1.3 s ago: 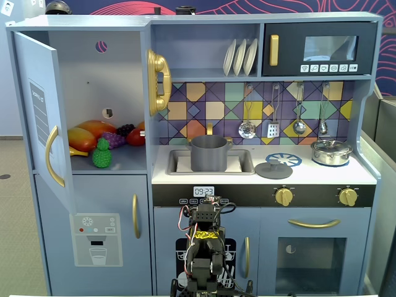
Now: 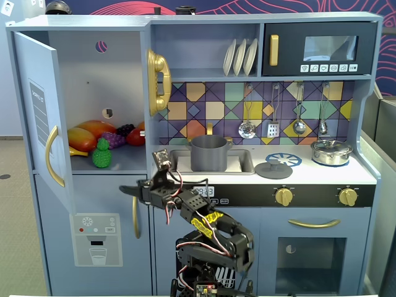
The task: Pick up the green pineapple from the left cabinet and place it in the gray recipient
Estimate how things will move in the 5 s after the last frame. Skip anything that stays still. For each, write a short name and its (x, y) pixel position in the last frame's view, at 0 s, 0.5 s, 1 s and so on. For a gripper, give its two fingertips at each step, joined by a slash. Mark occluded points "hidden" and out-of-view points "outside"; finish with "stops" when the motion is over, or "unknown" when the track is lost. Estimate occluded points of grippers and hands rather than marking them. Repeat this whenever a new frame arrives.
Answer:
green toy pineapple: (101, 153) (101, 153) (101, 153) (101, 153) (101, 153) (101, 149) (101, 130) hidden hidden hidden hidden
black robot gripper: (119, 188)/(121, 187) (103, 179)/(107, 178) (97, 171)/(108, 168) (93, 164)/(110, 159) (88, 159)/(109, 154) (87, 154)/(107, 150) (87, 134)/(107, 131) (120, 129)/(140, 127) (161, 128)/(181, 127) (195, 127)/(215, 127) (197, 132)/(218, 131)

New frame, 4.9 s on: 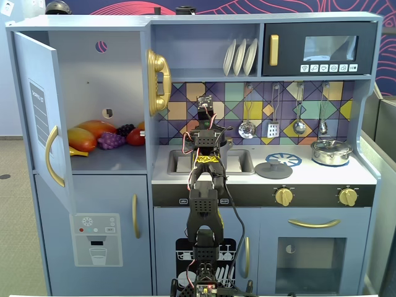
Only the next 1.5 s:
black robot gripper: (197, 132)/(217, 132) (198, 131)/(222, 130) (198, 145)/(219, 145) (200, 184)/(217, 184)

